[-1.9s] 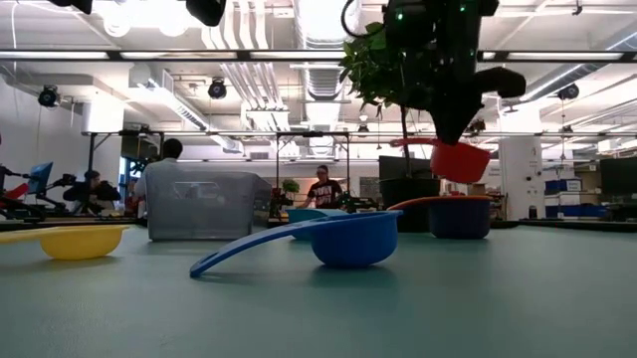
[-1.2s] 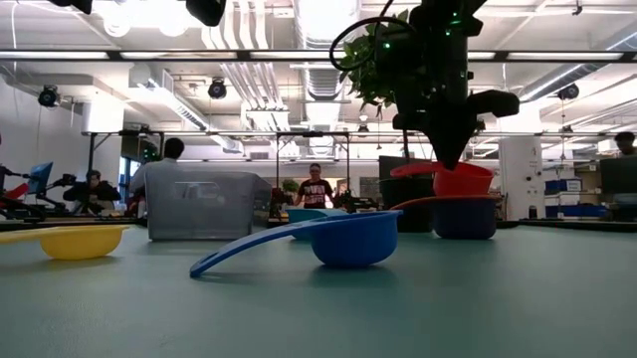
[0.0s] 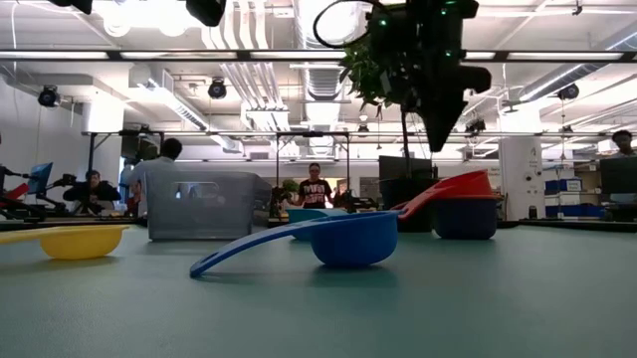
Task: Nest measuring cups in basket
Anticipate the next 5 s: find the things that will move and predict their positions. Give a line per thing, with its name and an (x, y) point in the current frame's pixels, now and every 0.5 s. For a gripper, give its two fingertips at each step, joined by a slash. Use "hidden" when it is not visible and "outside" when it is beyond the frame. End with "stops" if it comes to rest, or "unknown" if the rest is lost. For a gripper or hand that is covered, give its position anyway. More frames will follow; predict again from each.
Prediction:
red measuring cup: (456, 192) (456, 197) (457, 202) stops
robot's left gripper: outside outside outside outside outside outside (402, 123)/(402, 123) (425, 210)/(425, 210) (422, 204)/(422, 204) (417, 201)/(417, 201) (409, 193)/(409, 193)
robot's right gripper: (437, 153)/(436, 153) (467, 168)/(467, 168) (473, 177)/(473, 177) (476, 181)/(476, 181) (449, 137)/(449, 137) (439, 121)/(439, 121) (432, 81)/(432, 81) (436, 96)/(436, 96) (437, 97)/(437, 97) (441, 109)/(441, 109) (445, 119)/(445, 119)

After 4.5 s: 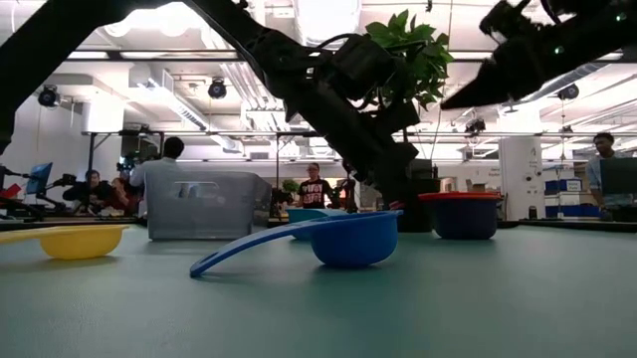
robot's left gripper: (417, 201)/(417, 201) (409, 193)/(409, 193) (390, 92)/(390, 92) (273, 50)/(273, 50) (218, 88)/(218, 88) (216, 78)/(216, 78) (209, 86)/(209, 86) (206, 90)/(206, 90) (208, 87)/(208, 87) stops
robot's right gripper: (441, 109)/(441, 109) (445, 119)/(445, 119) (445, 119)/(445, 119) (444, 117)/(444, 117) (428, 100)/(428, 100) (406, 124)/(406, 124) (354, 159)/(354, 159) (343, 165)/(334, 162) (344, 177)/(325, 168) (346, 209)/(327, 201) (343, 227)/(333, 223)

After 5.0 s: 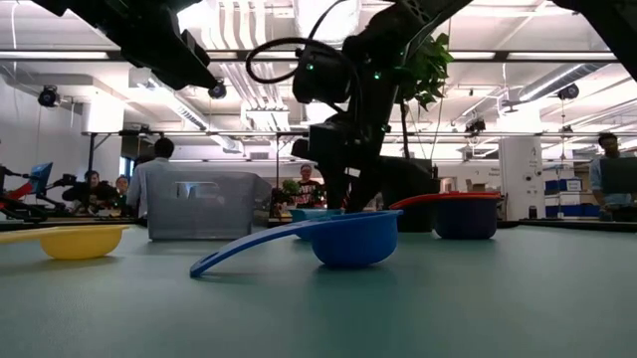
teal measuring cup: (318, 223) (322, 215) (369, 173) (418, 149) (444, 161) (455, 189) (456, 201) stops
robot's left gripper: (211, 83)/(211, 83) (214, 78)/(214, 78) (215, 77)/(215, 77) (215, 77)/(215, 77) (216, 76)/(216, 76) (216, 76)/(216, 76) (217, 75)/(217, 75) (220, 70)/(220, 70) (232, 61)/(232, 61) stops
robot's right gripper: (343, 227)/(333, 223) (334, 211)/(334, 211) (354, 154)/(354, 154) (426, 143)/(426, 143) (443, 159)/(443, 159) (451, 180)/(452, 180) (433, 166)/(440, 167) (423, 160)/(425, 160) (389, 147)/(389, 147) (374, 145)/(374, 145) (380, 193)/(380, 193)

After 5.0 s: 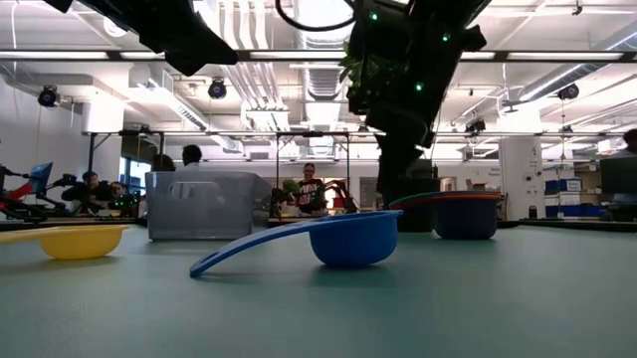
green measuring cup: hidden hidden hidden hidden hidden hidden hidden (627, 204) (534, 174) (441, 155) (453, 180)
robot's left gripper: (233, 59)/(233, 59) (233, 58)/(233, 58) (233, 58)/(233, 58) (233, 58)/(233, 58) (241, 35)/(241, 35) (241, 33)/(241, 33) (242, 31)/(242, 31) (242, 31)/(242, 31) (242, 31)/(242, 31) (241, 34)/(241, 34) (240, 37)/(240, 37)
robot's right gripper: (380, 193)/(380, 193) (387, 170)/(387, 170) (402, 111)/(402, 111) (439, 99)/(434, 108) outside outside outside outside (563, 165)/(563, 165) (433, 157)/(433, 157) (451, 180)/(451, 180)

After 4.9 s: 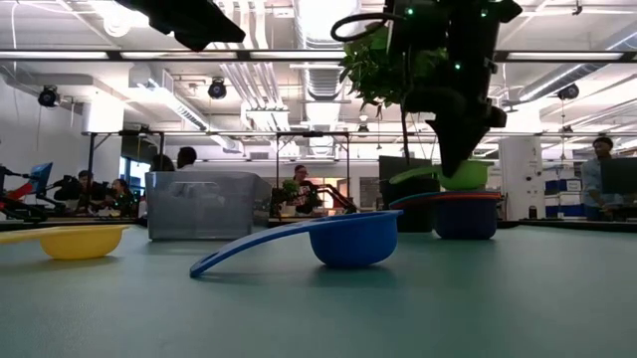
green measuring cup: (453, 175) (454, 200) stops
blue measuring cup: (330, 240) (330, 240) (330, 240) (330, 240) (330, 240) (330, 240) (350, 209) (375, 172) (399, 134) (423, 145) (447, 167)
robot's right gripper: (449, 177)/(449, 177) (451, 184)/(454, 184) (430, 156)/(432, 158) (383, 107)/(379, 114) (363, 121)/(345, 133) (401, 207)/(375, 210) (388, 236)/(384, 236) (388, 205)/(387, 205) (414, 131)/(414, 131) (455, 153)/(455, 153) (459, 174)/(459, 174)

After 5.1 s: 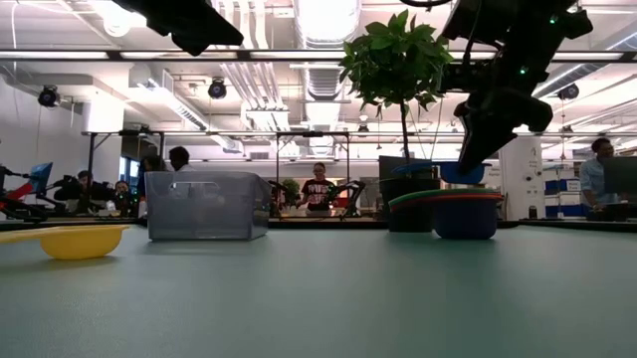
blue measuring cup: (452, 172) (453, 181) (453, 190) (454, 196) stops
robot's left gripper: (238, 39)/(238, 39) (238, 39)/(238, 39) (238, 39)/(238, 39) (238, 40)/(238, 40) (245, 28)/(245, 28) (244, 30)/(244, 30) (243, 32)/(243, 32) stops
robot's right gripper: (459, 174)/(459, 174) (461, 174)/(458, 173) (448, 166)/(447, 165) (422, 147)/(422, 147) (387, 142)/(387, 142) (378, 130)/(378, 130) (382, 126)/(382, 126) (412, 140)/(412, 140) (421, 158)/(421, 158) (428, 172)/(428, 172) (421, 186)/(421, 186)

